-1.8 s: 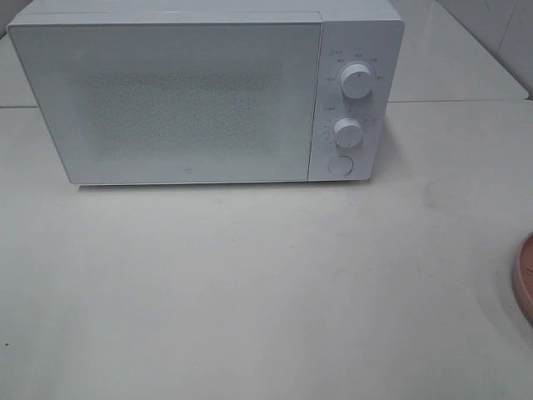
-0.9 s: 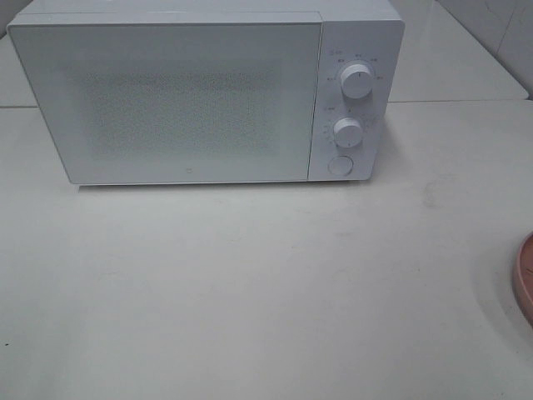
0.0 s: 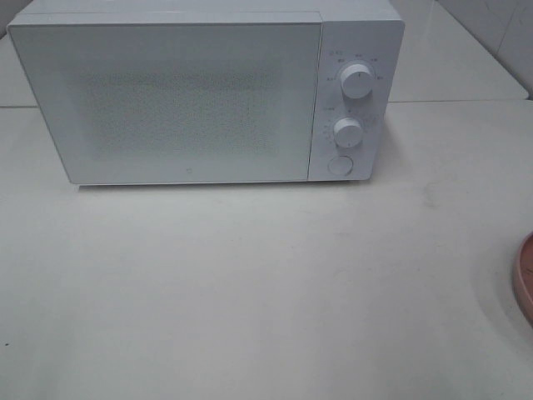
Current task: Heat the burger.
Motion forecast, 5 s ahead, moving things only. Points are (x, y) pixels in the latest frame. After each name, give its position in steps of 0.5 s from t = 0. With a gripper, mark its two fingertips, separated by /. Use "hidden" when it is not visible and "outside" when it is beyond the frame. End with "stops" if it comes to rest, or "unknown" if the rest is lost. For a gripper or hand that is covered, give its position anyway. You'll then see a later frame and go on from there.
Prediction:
black robot gripper: outside outside outside (489, 108)/(491, 97) (468, 116)/(472, 104) (436, 131)/(442, 119) (390, 167)/(396, 157) (366, 194)/(372, 186) (363, 192)/(370, 185) (369, 193)/(374, 185) (377, 194)/(380, 186)

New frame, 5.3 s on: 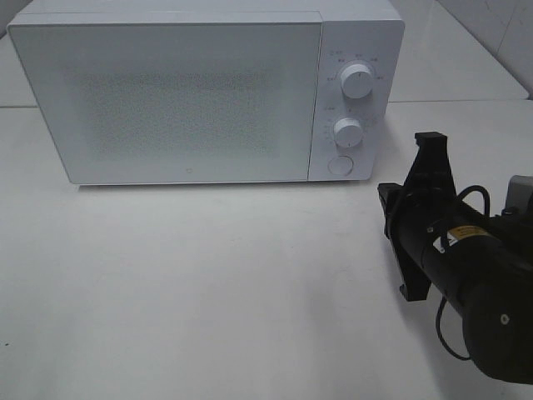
white microwave door: (177, 102) (177, 102) (177, 102) (177, 102) (177, 102) (177, 102) (177, 102) (177, 102) (173, 116) (133, 157) (99, 188)
black robot gripper: (381, 195)/(383, 187) (352, 198)/(354, 191) (347, 182)/(349, 176) (341, 174)/(343, 168) (338, 169)/(340, 163) stops

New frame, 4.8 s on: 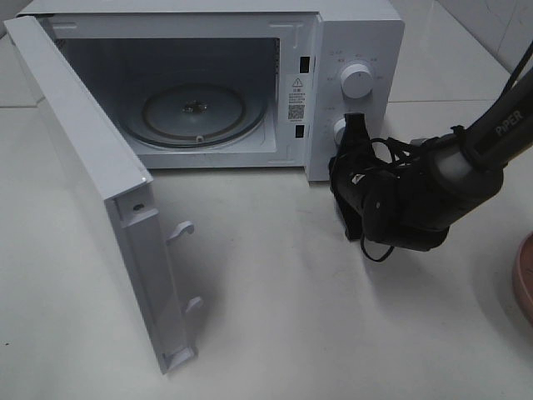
white microwave door: (103, 185) (93, 193) stops
black robot gripper: (335, 166)/(336, 160) (340, 165)/(341, 159) (347, 168)/(348, 162) (340, 186)/(338, 181) (353, 225)/(350, 218) (403, 257)/(406, 250) (440, 286)/(469, 280) (464, 282)/(494, 275) (509, 266)/(527, 261) (512, 290)/(531, 283) (505, 312)/(531, 302)

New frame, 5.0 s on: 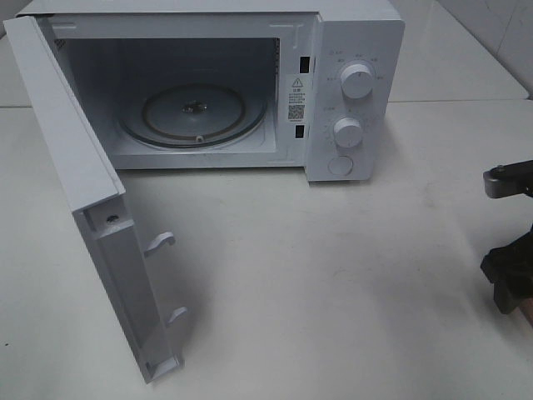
pink plate: (528, 278) (528, 279) (530, 283) hidden hidden hidden hidden hidden hidden (531, 263) (516, 243)
black robot gripper: (505, 312)/(531, 302) (496, 317)/(531, 305) (502, 316)/(529, 304) (527, 314)/(531, 305) (530, 314)/(531, 305) (531, 302)/(531, 293) (531, 293)/(531, 284) (526, 299)/(530, 289) (518, 293)/(524, 283) (508, 293)/(515, 282) (496, 282)/(503, 268)

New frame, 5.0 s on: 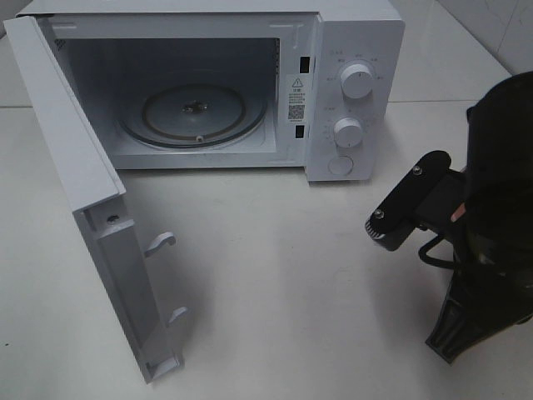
pink plate: (516, 243) (478, 223) (431, 218) (384, 213) (349, 206) (329, 197) (309, 189) (295, 186) (284, 188) (278, 194) (253, 182)
burger with lettuce: hidden (475, 171) (417, 172) (360, 173) (317, 172) (295, 165) (273, 159) (260, 159) (252, 162) (248, 171) (227, 162)
black robot gripper: (496, 282)/(503, 268) (468, 267)/(473, 253) (437, 260)/(442, 246) (407, 254)/(412, 238) (383, 245)/(388, 229) (370, 234)/(374, 218) (357, 223)/(360, 208) (349, 218)/(353, 203) (346, 217)/(349, 202) (338, 222)/(341, 207) (308, 205)/(312, 191)

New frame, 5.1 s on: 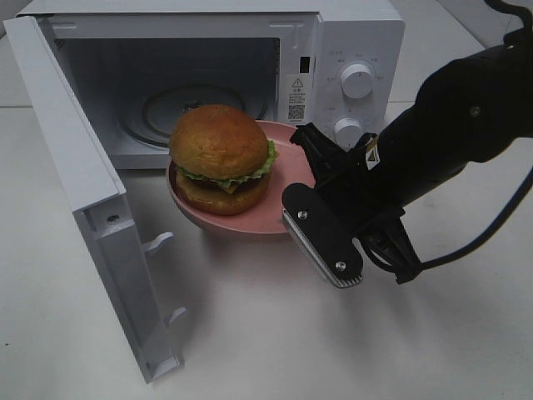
pink plate: (247, 179) (230, 168) (213, 156) (197, 145) (189, 128) (190, 116) (187, 117) stops
burger with lettuce: (222, 159) (206, 146) (190, 134) (175, 121) (171, 103) (174, 91) (170, 94) (165, 95) stops
black robot gripper: (301, 200)/(305, 187) (280, 187)/(283, 174) (258, 173)/(261, 161) (236, 160)/(239, 148) (222, 140)/(225, 130) (216, 129)/(219, 119) (210, 129)/(212, 119) (204, 129)/(207, 119) (210, 146)/(208, 106) (223, 169)/(220, 99) (257, 196)/(248, 103)

